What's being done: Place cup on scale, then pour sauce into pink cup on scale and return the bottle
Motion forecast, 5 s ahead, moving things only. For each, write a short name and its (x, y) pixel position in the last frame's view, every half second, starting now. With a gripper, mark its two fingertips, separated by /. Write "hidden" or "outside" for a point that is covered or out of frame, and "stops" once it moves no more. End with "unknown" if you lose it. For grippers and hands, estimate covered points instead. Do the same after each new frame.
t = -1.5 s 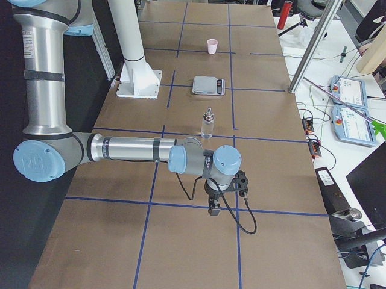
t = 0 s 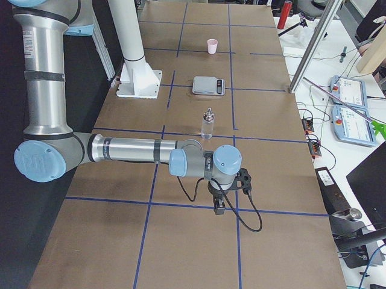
pink cup: (212, 46) (212, 46) (212, 46) (212, 46) (212, 46) (212, 46) (212, 46) (215, 47) (218, 48) (217, 55) (213, 65)
robot's left gripper: outside outside (217, 8)/(216, 11) (213, 27)/(213, 32) (215, 34)/(215, 39) (214, 36)/(214, 42) (212, 39)/(212, 44) (211, 43)/(211, 43) (215, 43)/(216, 43) (213, 50)/(213, 51) (209, 65)/(209, 65)
robot's right gripper: (213, 188)/(216, 209) (214, 188)/(220, 209) (214, 187)/(220, 208) (214, 186)/(219, 207) (215, 184)/(219, 205) (215, 184)/(219, 205) (214, 184)/(219, 205) (214, 184)/(218, 205) (215, 183)/(219, 204) (216, 181)/(221, 201) (215, 179)/(220, 200)

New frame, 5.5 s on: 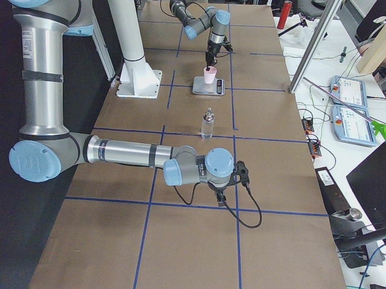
robot's left gripper: (207, 71)/(207, 71) (206, 72)/(206, 72) (205, 72)/(205, 73) (205, 73)/(205, 73) (204, 73)/(205, 74) (204, 66)/(207, 70) (206, 54)/(209, 56) (207, 53)/(210, 56) (207, 53)/(210, 56) (209, 51)/(212, 54) (216, 44)/(218, 48)
robot's right gripper: (215, 179)/(220, 200) (214, 180)/(219, 200) (214, 180)/(219, 200) (213, 180)/(218, 200) (214, 179)/(219, 200) (216, 177)/(222, 197) (215, 166)/(221, 185) (203, 136)/(207, 154) (193, 116)/(196, 132) (189, 113)/(190, 127) (195, 111)/(195, 124)

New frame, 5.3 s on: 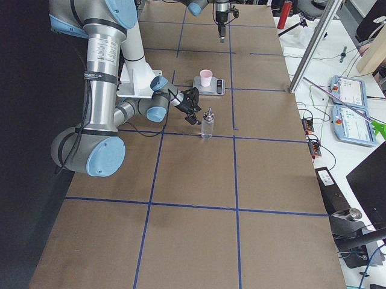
clear glass sauce bottle: (207, 124) (207, 124) (207, 124) (207, 124) (207, 124) (207, 124) (207, 124) (207, 124) (207, 124) (209, 120) (210, 115)
robot's left gripper: (220, 39)/(222, 44) (224, 33)/(225, 38) (225, 31)/(225, 37) stops
robot's right gripper: (200, 111)/(200, 124) (202, 114)/(202, 126) (203, 117)/(203, 129) (205, 120)/(204, 133) (205, 121)/(205, 133) (205, 123)/(205, 135) (206, 124)/(206, 135) (208, 124)/(208, 135) (210, 123)/(209, 134) (211, 123)/(211, 134) (213, 123)/(213, 131)

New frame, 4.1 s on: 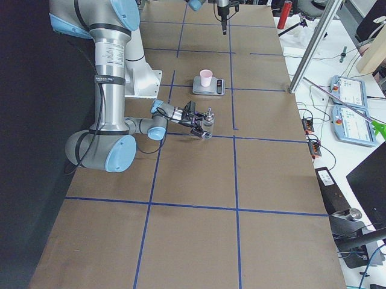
clear glass sauce bottle: (207, 124) (209, 119) (210, 115) (211, 109) (212, 99) (213, 90) (214, 87) (214, 86) stops
robot's right gripper: (210, 123)/(210, 135) (212, 123)/(211, 134) (214, 122)/(214, 130) (216, 111)/(217, 118) (217, 98)/(219, 104) (216, 93)/(219, 98) (218, 90)/(221, 91) (219, 90)/(223, 87) (218, 92)/(221, 86) (218, 91)/(221, 83) (219, 90)/(223, 82)

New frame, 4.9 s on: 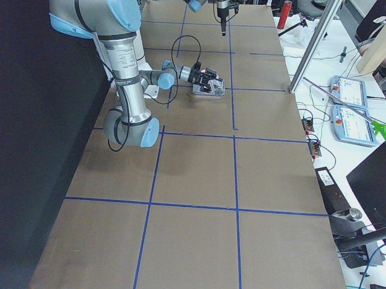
clear glass sauce bottle: (216, 84) (216, 82) (216, 81) (216, 81) (214, 83) (211, 85) (210, 93) (210, 104) (210, 111) (210, 115) (209, 117)
robot's left gripper: (224, 29)/(224, 36) (224, 29)/(224, 36) (224, 29)/(224, 36) (224, 29)/(224, 36) (224, 29)/(224, 36) (224, 29)/(224, 36) (224, 29)/(224, 36) (224, 29)/(224, 36) (225, 27)/(224, 33) (227, 10)/(225, 16) (228, 6)/(226, 12)
robot's right gripper: (219, 91)/(222, 82) (220, 89)/(223, 80) (221, 87)/(223, 77) (220, 86)/(223, 77) (219, 90)/(221, 82) (215, 91)/(217, 90) (214, 92)/(215, 97) (215, 105)/(214, 113) (215, 113)/(214, 121) (215, 118)/(214, 126) (214, 121)/(213, 129)

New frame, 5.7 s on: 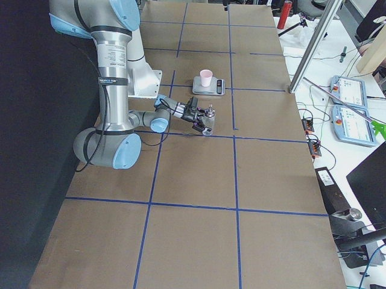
robot's left gripper: (228, 6)/(226, 11) (228, 5)/(226, 11) (228, 5)/(226, 11) (228, 6)/(226, 11) (228, 6)/(226, 12) (231, 2)/(227, 9) outside/(229, 0) outside outside outside outside/(217, 0)
robot's right gripper: (213, 120)/(212, 130) (209, 119)/(208, 131) (202, 119)/(201, 131) (195, 127)/(195, 140) (191, 140)/(191, 154) (201, 145)/(201, 159) (212, 157)/(213, 172) (219, 172)/(221, 190) (220, 186)/(224, 206) (212, 187)/(215, 208) (206, 180)/(210, 200)

